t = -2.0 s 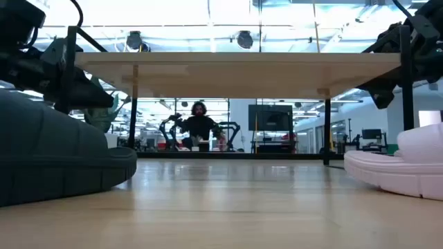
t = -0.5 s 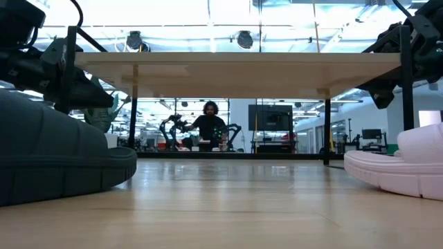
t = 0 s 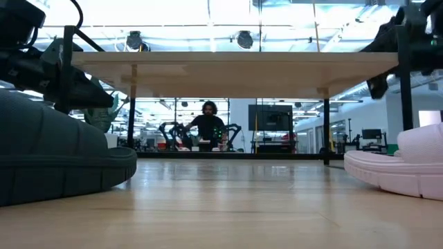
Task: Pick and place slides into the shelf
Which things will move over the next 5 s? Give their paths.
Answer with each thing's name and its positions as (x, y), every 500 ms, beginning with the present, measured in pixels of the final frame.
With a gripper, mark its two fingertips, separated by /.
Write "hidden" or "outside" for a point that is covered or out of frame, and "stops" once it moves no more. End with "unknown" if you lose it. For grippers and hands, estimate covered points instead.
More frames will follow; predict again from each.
robot's left gripper: (115, 103)/(115, 99) (117, 97)/(118, 93) (113, 101)/(114, 98) (81, 17)/(80, 10) outside stops
robot's right gripper: (340, 59)/(338, 65) (346, 9)/(345, 15) outside/(349, 2) outside outside outside outside outside outside outside outside

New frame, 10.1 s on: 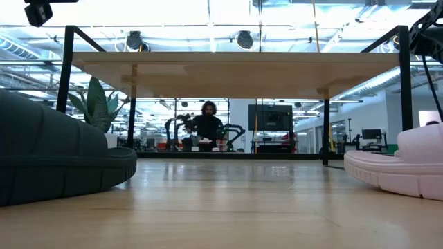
pink slide sandal: (431, 156) (431, 156) (431, 156) (430, 156) (428, 156) (423, 156) (420, 156) stops

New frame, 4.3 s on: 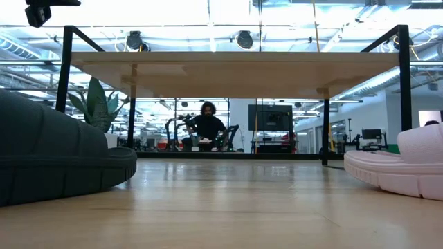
pink slide sandal: (419, 156) (420, 154) (420, 152) (421, 150) (422, 135) (427, 127) (433, 122) (437, 119) hidden hidden hidden

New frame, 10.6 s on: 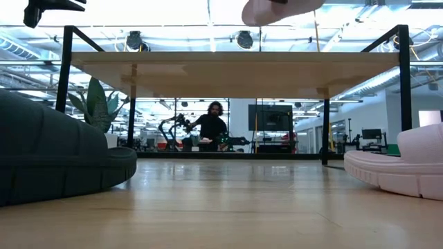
pink slide sandal: (282, 6) (283, 7) (281, 6) hidden hidden hidden hidden hidden hidden hidden (251, 1)
robot's left gripper: (87, 7)/(88, 1) (86, 9)/(88, 3) (86, 10)/(88, 3) (86, 11)/(88, 4) (86, 10)/(88, 3) (86, 9)/(88, 2) (87, 7)/outside outside outside outside outside

